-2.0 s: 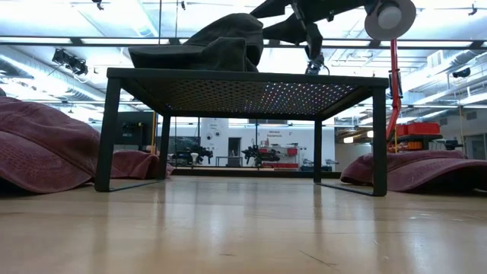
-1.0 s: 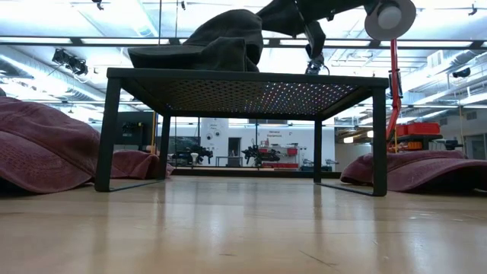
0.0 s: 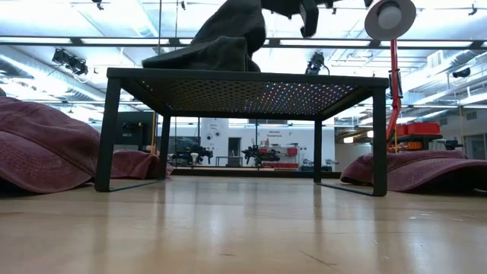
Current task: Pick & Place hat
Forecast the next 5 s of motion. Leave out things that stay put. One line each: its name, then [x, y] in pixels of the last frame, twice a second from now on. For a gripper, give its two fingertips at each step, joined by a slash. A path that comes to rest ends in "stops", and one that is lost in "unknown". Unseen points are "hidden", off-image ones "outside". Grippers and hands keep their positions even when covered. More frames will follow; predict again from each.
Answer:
black baseball cap: [215, 38] [223, 23] [212, 9] [214, 25] [203, 32] [202, 33] [199, 34] [186, 35] [193, 36] [192, 37] [198, 37]
robot's right gripper: [249, 0]/[249, 0] outside outside outside outside outside outside outside outside outside outside

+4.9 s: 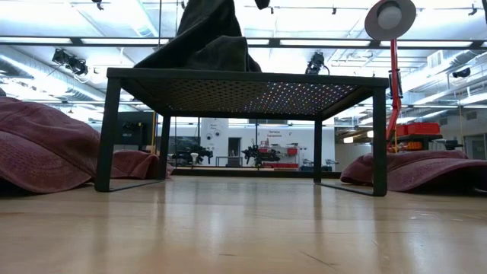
robot's right gripper: outside [227, 0]/outside [233, 8]/[233, 8] [240, 1]/outside [280, 4]/outside [310, 26]/[295, 22] [329, 57]/[311, 53] [331, 58]/[312, 54] [332, 59]/[315, 57] [343, 62]/[329, 60] [367, 49]/[358, 50]

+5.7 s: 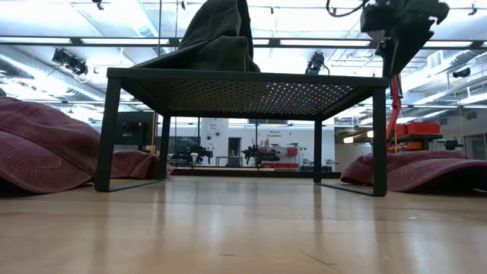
maroon baseball cap: [415, 171] [415, 171] [415, 171] [415, 171] [415, 171] [415, 171] [416, 171] [417, 170] [414, 163] [411, 152] [402, 129]
robot's right gripper: [394, 74]/[385, 82] [395, 102]/[386, 106] [410, 135]/[400, 138] [406, 144]/[396, 147] [408, 163]/[398, 164] [406, 171]/[397, 172] [404, 172]/[402, 172] [410, 166]/[408, 166] [394, 137]/[392, 137] [402, 117]/[400, 117] [394, 81]/[392, 82]

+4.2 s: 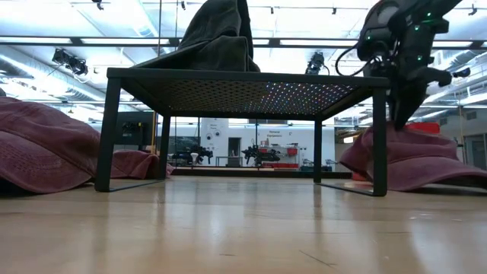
maroon baseball cap: [412, 160] [410, 146] [396, 118] [382, 91] [373, 72] [352, 40] [356, 32] [338, 37] [329, 43] [310, 42] [305, 40]
robot's right gripper: [395, 129]/[393, 129] [399, 101]/[397, 101] [391, 68]/[389, 68] [387, 45]/[384, 45] [376, 27]/[373, 26] outside outside outside outside [293, 6]/[290, 3] outside

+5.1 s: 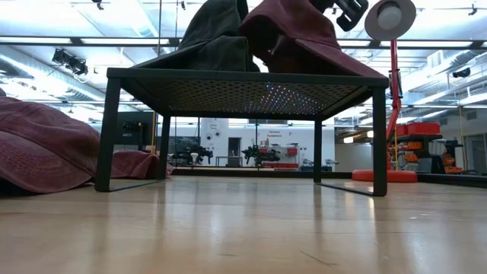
maroon baseball cap: [304, 40] [302, 39] [294, 39] [289, 39] [287, 39] stops
robot's right gripper: [284, 1]/outside outside [276, 8]/[274, 5] outside [274, 1]/outside outside outside/[282, 2] [331, 17]/[316, 24] [351, 19]/[332, 30] [356, 17]/[337, 28] [352, 25]/[342, 35]

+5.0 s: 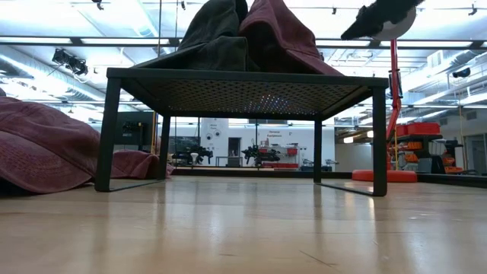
robot's right gripper: [352, 26]/[342, 36] [359, 37]/[352, 43] [368, 53]/[365, 55] [372, 64]/[372, 64] [383, 64]/[383, 64] stops

